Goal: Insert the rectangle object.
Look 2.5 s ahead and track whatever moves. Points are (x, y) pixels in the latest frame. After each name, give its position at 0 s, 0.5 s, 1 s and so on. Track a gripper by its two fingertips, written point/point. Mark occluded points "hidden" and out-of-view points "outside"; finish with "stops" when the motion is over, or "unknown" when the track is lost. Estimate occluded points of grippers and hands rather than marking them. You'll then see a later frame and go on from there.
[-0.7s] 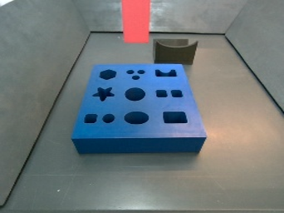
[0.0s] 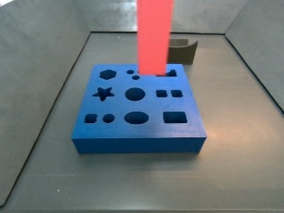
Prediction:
red rectangular block: (154, 29) (176, 44) (187, 66) (190, 76) (185, 87) (177, 100)
robot gripper: outside (155, 19)/(202, 19) (170, 55)/(211, 54) (175, 67)/(212, 67) (170, 81)/(205, 81) (164, 96)/(195, 96)

